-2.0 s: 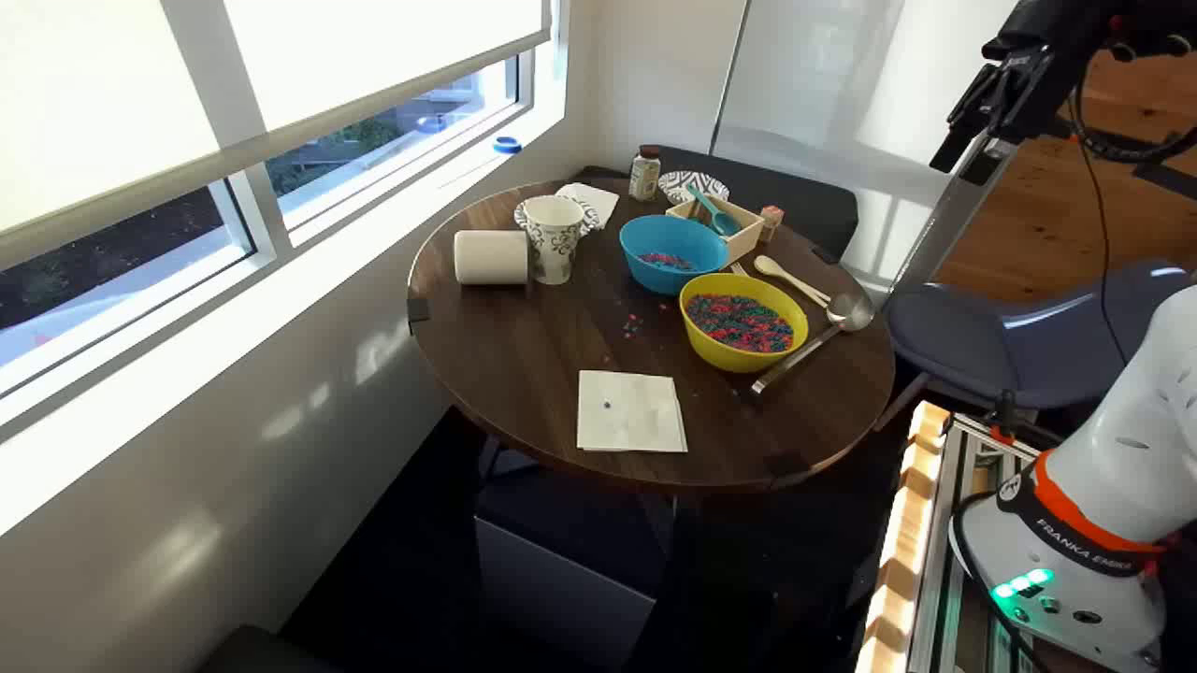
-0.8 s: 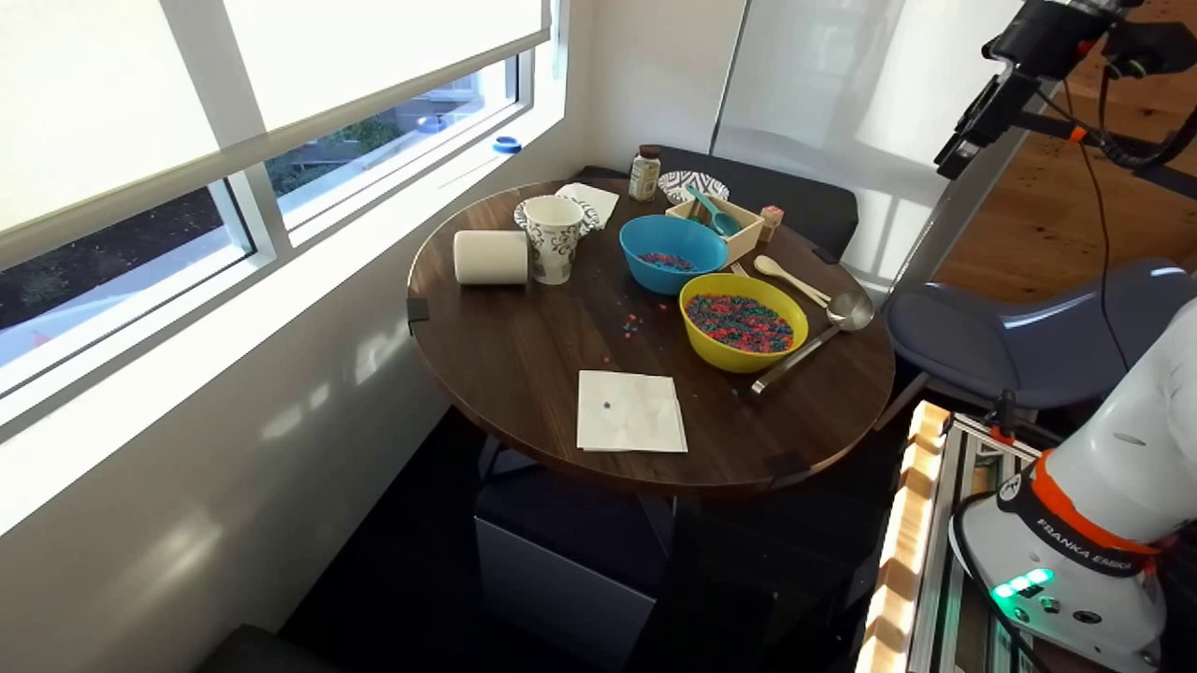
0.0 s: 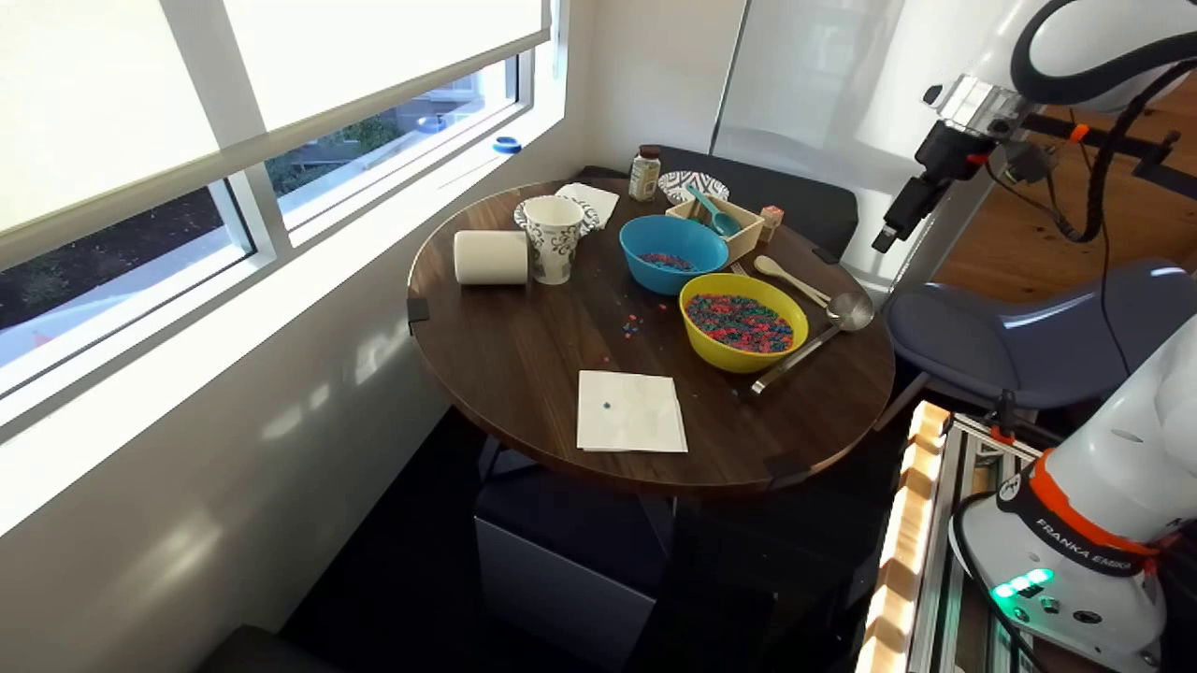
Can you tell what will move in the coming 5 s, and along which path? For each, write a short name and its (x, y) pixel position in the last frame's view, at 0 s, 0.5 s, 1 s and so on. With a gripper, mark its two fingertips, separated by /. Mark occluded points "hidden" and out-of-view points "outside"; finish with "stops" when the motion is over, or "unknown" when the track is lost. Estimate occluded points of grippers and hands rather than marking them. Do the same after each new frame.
light wooden spoon: (793, 280) (793, 280) (793, 280) (793, 280) (793, 280) (791, 280) (788, 280) (796, 274) (806, 267) (816, 260) (817, 269)
gripper: (897, 237)/(879, 250) (876, 267)/(855, 282) (857, 277)/(835, 293) (830, 278)/(818, 287) (805, 281)/(795, 288) (799, 281)/(790, 287) (796, 282)/(790, 286) (795, 280)/(792, 283) (804, 264)/(802, 267) (835, 263)/(836, 267) (836, 273)/(837, 277)

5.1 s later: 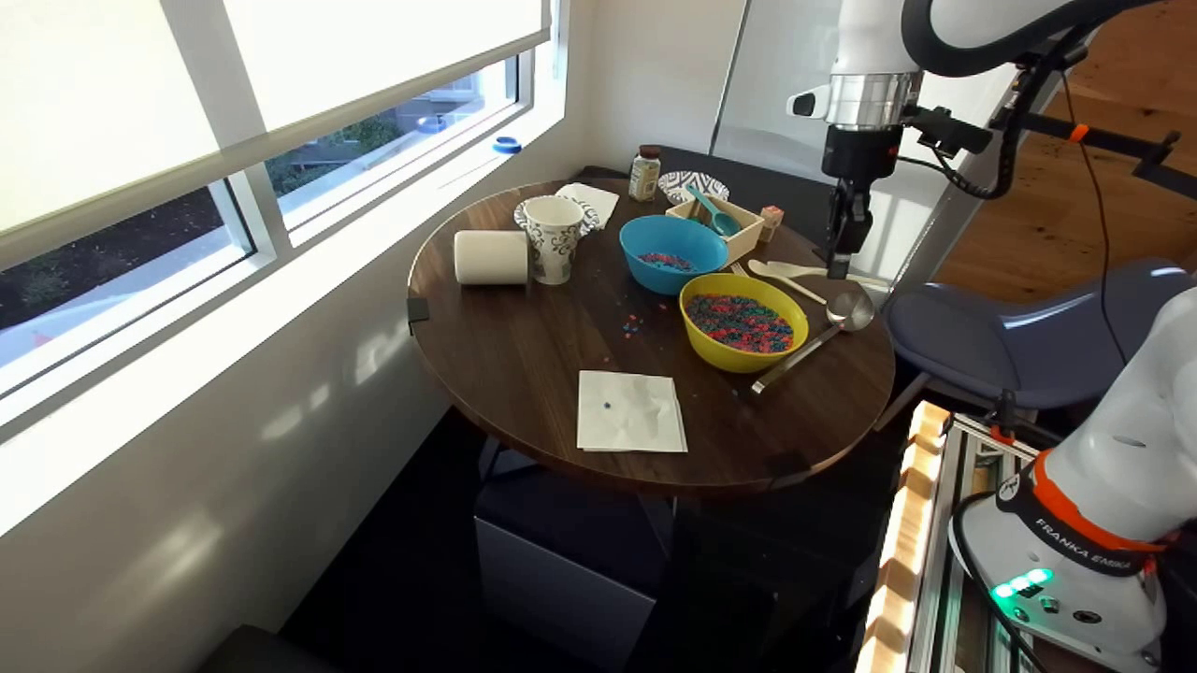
light wooden spoon: (817, 271) (800, 292) (776, 311) (772, 322) (772, 329) (772, 329) (772, 329) (770, 326) (762, 322) (757, 316) (753, 308)
gripper: (836, 272)/(837, 276) (819, 291)/(820, 295) (794, 311)/(794, 313) (787, 320)/(785, 320) (787, 329)/(784, 329) (788, 331)/(784, 330) (787, 327)/(785, 328) (784, 323)/(783, 325) (774, 318)/(774, 320) (768, 314)/(769, 316) (764, 302)/(767, 305)

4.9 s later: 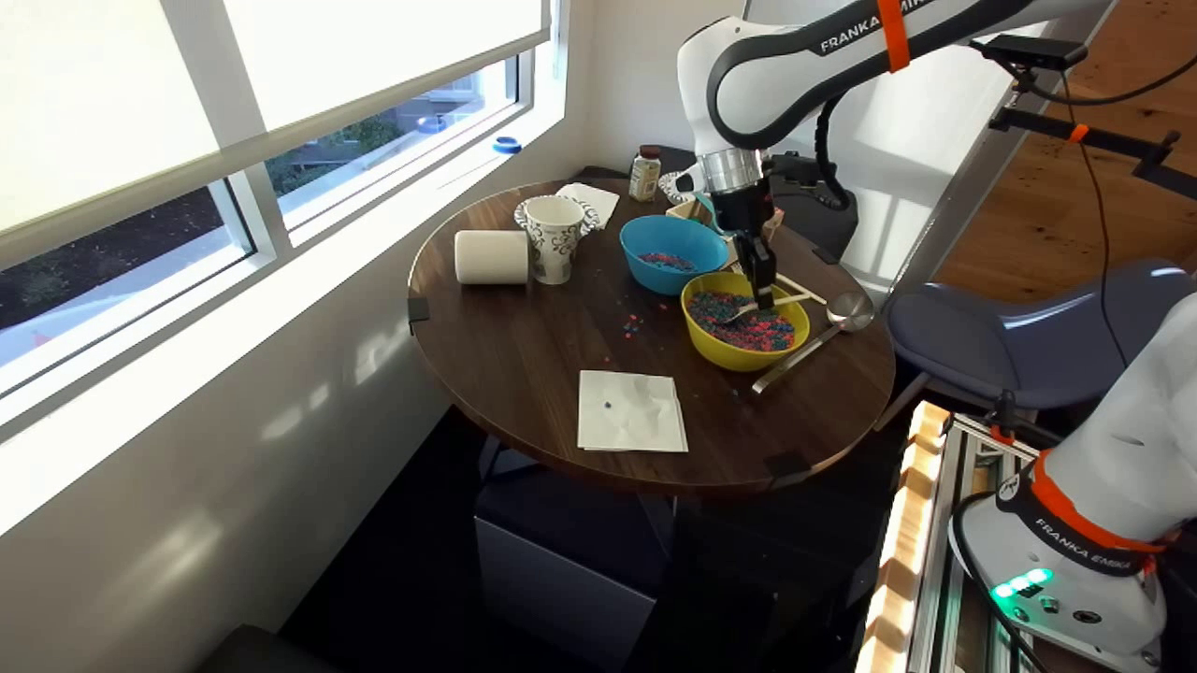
light wooden spoon: (754, 308) (750, 303) (750, 303) (748, 303) (745, 293) (741, 276) (735, 242) (729, 222) (720, 221) (706, 216) (698, 211)
gripper: (765, 303)/(768, 306) (759, 297)/(762, 301) (759, 297)/(763, 301) (758, 299)/(763, 302) (754, 292)/(760, 296) (753, 275)/(758, 278) (750, 236)/(753, 240) (742, 218)/(743, 223) (733, 217)/(734, 222) (717, 210)/(719, 216) (707, 201)/(710, 208)

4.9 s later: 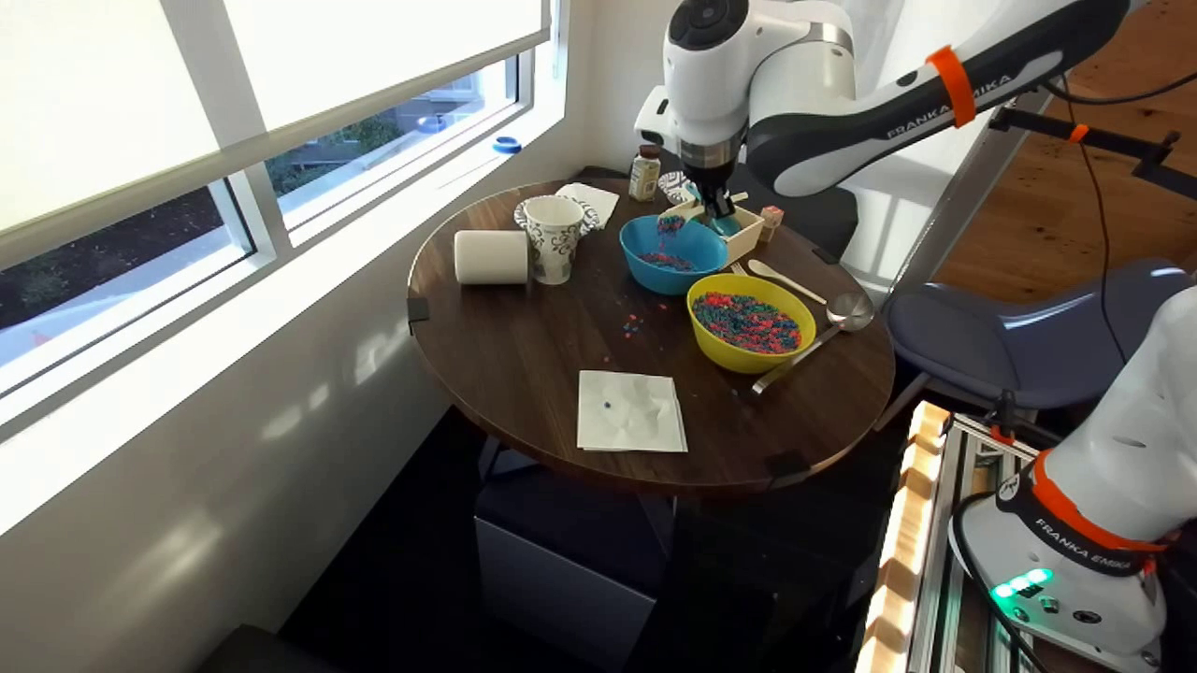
light wooden spoon: (698, 211) (700, 209) (701, 206) (733, 213) (774, 237) (802, 272) (807, 287) (801, 301) (790, 306) (775, 311) (761, 313)
gripper: (708, 202)/(711, 208) (707, 200)/(711, 207) (705, 191)/(709, 198) (739, 198)/(743, 205) (788, 228)/(791, 234) (816, 261)/(821, 266) (820, 277)/(825, 283) (814, 287)/(818, 292) (803, 293)/(807, 298) (782, 304)/(786, 310) (769, 305)/(773, 311)

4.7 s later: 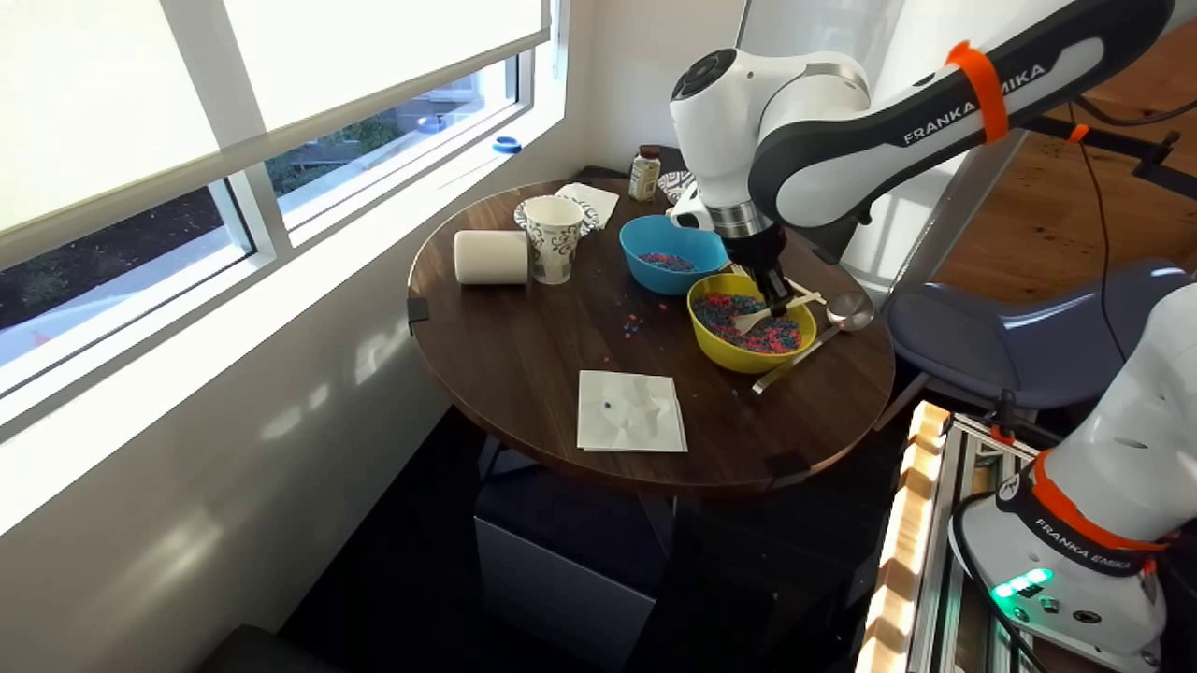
light wooden spoon: (769, 312) (755, 314) (749, 318) (747, 320) (746, 313) (748, 301) (750, 284) (747, 245) (733, 222) (726, 220) (720, 224)
gripper: (775, 305)/(779, 310) (760, 308)/(763, 313) (751, 314)/(755, 319) (749, 317)/(754, 322) (752, 309)/(757, 313) (755, 296)/(761, 300) (761, 281)/(767, 285) (759, 241)/(763, 246) (746, 215)/(748, 219) (734, 219)/(735, 223) (731, 225)/(733, 231)

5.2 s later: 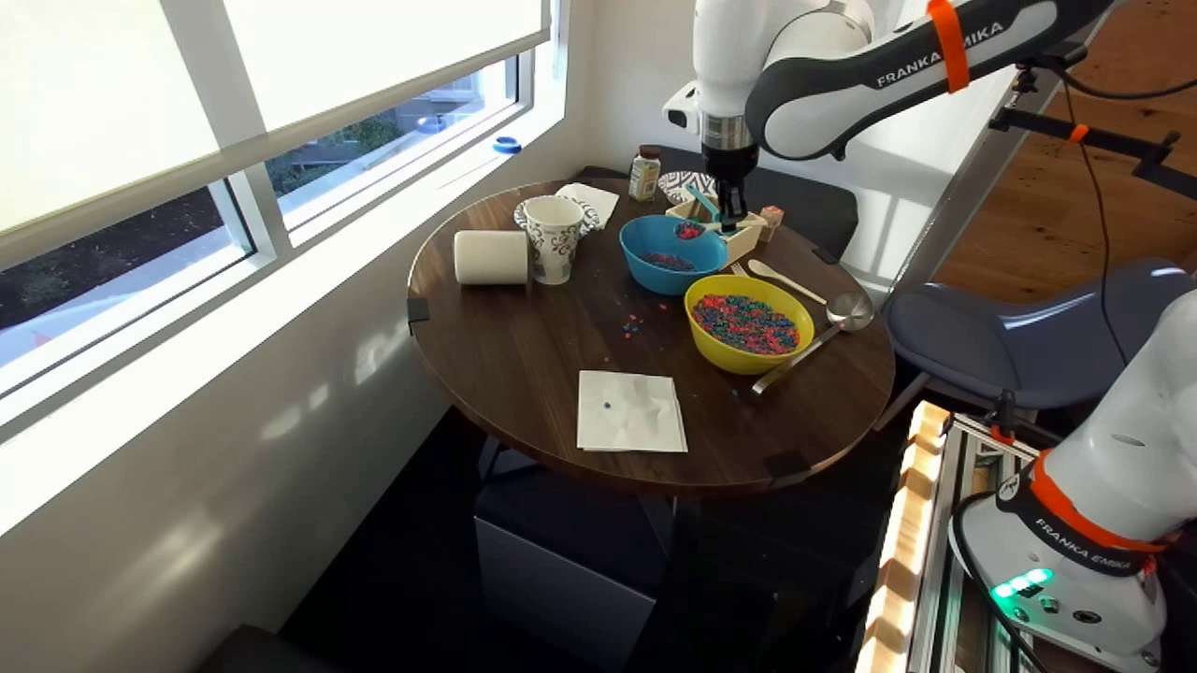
light wooden spoon: (716, 224) (710, 214) (703, 205) (713, 208) (753, 235) (794, 264) (810, 295) (800, 311) (782, 318) (764, 324) (754, 327)
gripper: (727, 221)/(728, 227) (714, 201)/(717, 207) (708, 190)/(711, 197) (718, 198)/(721, 205) (762, 224)/(766, 231) (809, 251)/(814, 257) (826, 281)/(831, 287) (813, 301)/(818, 306) (784, 312)/(788, 317) (766, 318)/(771, 323) (756, 322)/(761, 327)

